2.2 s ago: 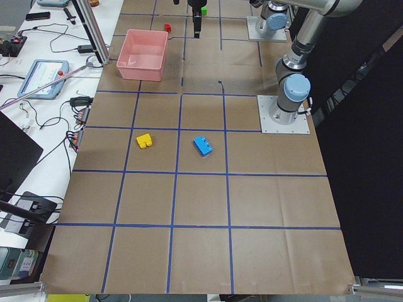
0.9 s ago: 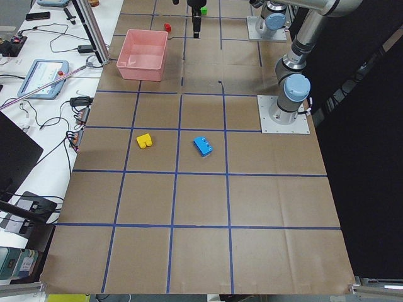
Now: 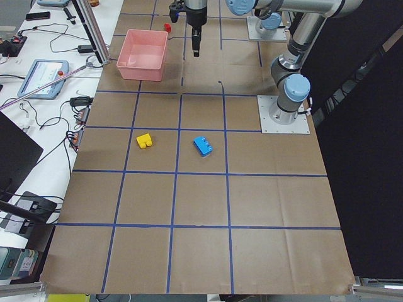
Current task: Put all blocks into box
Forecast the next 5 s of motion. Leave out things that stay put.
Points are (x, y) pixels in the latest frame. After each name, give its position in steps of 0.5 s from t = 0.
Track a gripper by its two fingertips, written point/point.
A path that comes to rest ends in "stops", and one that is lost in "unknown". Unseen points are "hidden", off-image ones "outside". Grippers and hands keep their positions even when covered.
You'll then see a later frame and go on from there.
blue block: (203, 146) (203, 146) (203, 146) (203, 146) (203, 146) (203, 146) (203, 146) (204, 146) (204, 146) (194, 140) (179, 115)
robot's left gripper: (197, 57)/(198, 44) (203, 84)/(207, 71) (202, 103)/(211, 89) (193, 123)/(204, 110) (190, 141)/(203, 129) (193, 147)/(205, 135) (195, 148)/(207, 137) (196, 148)/(208, 137) (198, 147)/(206, 139) (191, 144)/(199, 136) (170, 117)/(177, 109)
robot's right gripper: outside outside outside outside (202, 8)/(197, 2) (202, 11)/(198, 5) (203, 14)/(199, 8) (204, 15)/(200, 9) (203, 14)/(200, 10) (201, 12)/(198, 7) outside

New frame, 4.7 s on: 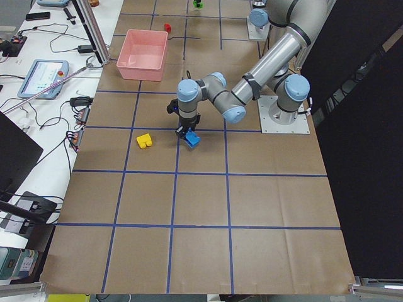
blue block: (191, 138) (173, 105) (155, 73) (141, 50) (140, 58) (139, 65) hidden hidden (139, 65) stops
green block: (198, 4) hidden hidden hidden hidden hidden hidden (160, 16) (152, 38) (151, 54) (150, 55)
robot's left gripper: (185, 139)/(193, 131) (164, 105)/(170, 97) (148, 69)/(152, 60) (135, 48)/(137, 39) (136, 45)/(137, 33) (137, 62)/(141, 49) (145, 99)/(150, 86) (151, 126)/(148, 111) (148, 140)/(142, 125) (149, 146)/(143, 132) (149, 148)/(143, 134)
robot's right gripper: (198, 9)/(196, 4) outside outside outside outside outside outside (155, 22)/(157, 16) (149, 41)/(151, 34) (148, 40)/(151, 32) (150, 28)/(153, 20)

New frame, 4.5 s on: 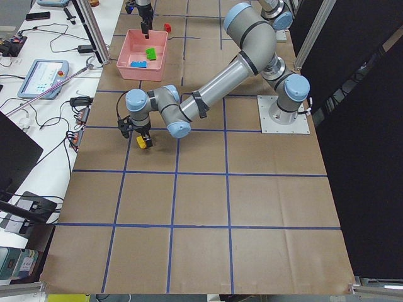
yellow block: (144, 141) (144, 141) (144, 142) (144, 142) (141, 137) (136, 107) (134, 67) (138, 48) (149, 58) (156, 64) (156, 64)
robot's left gripper: (149, 146)/(143, 132) (149, 148)/(143, 134) (149, 149)/(142, 135) (148, 149)/(144, 138) (146, 144)/(142, 135) (140, 113)/(135, 104) (138, 67)/(132, 58) (142, 49)/(135, 42) (144, 51)/(138, 43) (146, 50)/(137, 37) (158, 44)/(155, 31)
robot's right gripper: (148, 40)/(151, 32) (150, 29)/(153, 21) (149, 11)/(154, 3) (151, 3)/outside (153, 11)/(163, 5) (156, 23)/(166, 19) (160, 28)/(170, 23) (163, 30)/(172, 25) (163, 30)/(172, 26) (164, 30)/(170, 27) (165, 30)/(168, 28)

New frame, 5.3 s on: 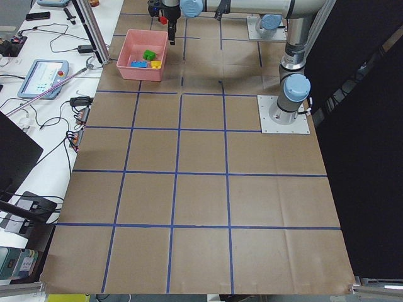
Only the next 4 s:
red block: (163, 20) (159, 20) (154, 21) (149, 34) (143, 47) (139, 59) stops
robot's left gripper: (173, 46)/(175, 33) (185, 46)/(189, 34) (185, 46)/(190, 34) (187, 45)/(191, 33) (188, 45)/(192, 33) (191, 46)/(195, 34) (196, 47)/(199, 35) stops
robot's right gripper: (160, 23)/(163, 21) (152, 14)/(155, 12) (149, 23)/(151, 22) (144, 40)/(146, 38) (141, 40)/(144, 35) (144, 28)/(150, 20) (162, 8)/outside outside outside

